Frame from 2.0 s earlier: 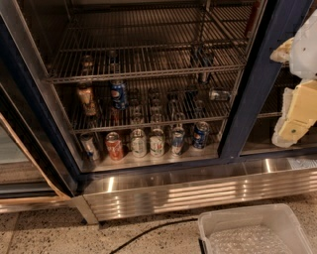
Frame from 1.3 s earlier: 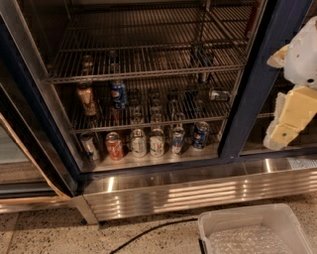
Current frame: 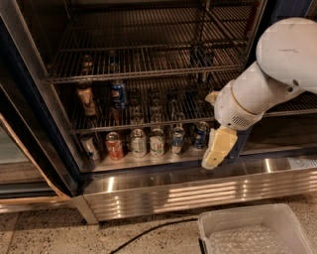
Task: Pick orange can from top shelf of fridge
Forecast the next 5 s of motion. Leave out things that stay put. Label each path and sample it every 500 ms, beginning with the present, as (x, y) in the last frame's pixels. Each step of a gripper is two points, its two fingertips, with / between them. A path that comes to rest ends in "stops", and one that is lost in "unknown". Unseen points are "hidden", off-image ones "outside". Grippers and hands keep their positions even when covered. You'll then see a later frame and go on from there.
robot gripper: (206, 167)/(207, 99) (192, 169)/(200, 105) (178, 172)/(194, 112) (169, 169)/(188, 113) (160, 167)/(183, 115) (155, 165)/(179, 116) (155, 166)/(180, 117) (147, 163)/(174, 113) (138, 157)/(164, 108) (129, 156)/(154, 105) (118, 149)/(146, 100)

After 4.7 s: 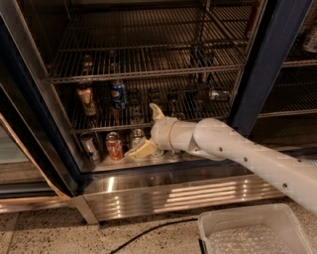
robot gripper: (126, 156)/(151, 105) (113, 145)/(143, 98) (100, 135)/(135, 91) (88, 128)/(127, 88) (79, 129)/(118, 90) (70, 129)/(109, 92) (66, 129)/(107, 93) (66, 128)/(109, 94) (68, 126)/(106, 95) (70, 123)/(102, 97) (71, 120)/(99, 98)

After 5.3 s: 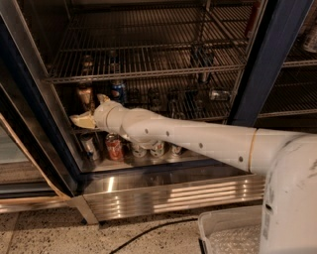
robot gripper: (71, 118)/(99, 95) (70, 114)/(97, 92) (70, 114)/(98, 92) (70, 108)/(97, 89) (71, 107)/(98, 89) (72, 107)/(99, 89) (72, 107)/(99, 89) (75, 103)/(95, 91) stops

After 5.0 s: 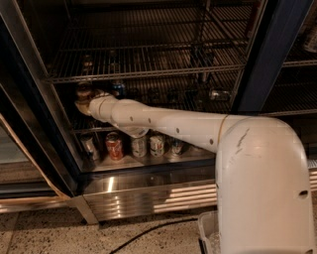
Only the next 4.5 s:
orange can: (87, 98) (86, 99) (85, 99) (90, 103) (100, 108) (106, 113) (108, 115) (109, 118) (120, 125) (128, 130)
robot gripper: (75, 102)/(94, 91) (73, 102)/(93, 90) (71, 102)/(92, 89) (76, 106)/(97, 93) (86, 112)/(107, 98) (92, 118)/(113, 102) (94, 120)/(115, 103) (96, 124)/(117, 106) (107, 132)/(129, 112) (116, 137)/(137, 116)

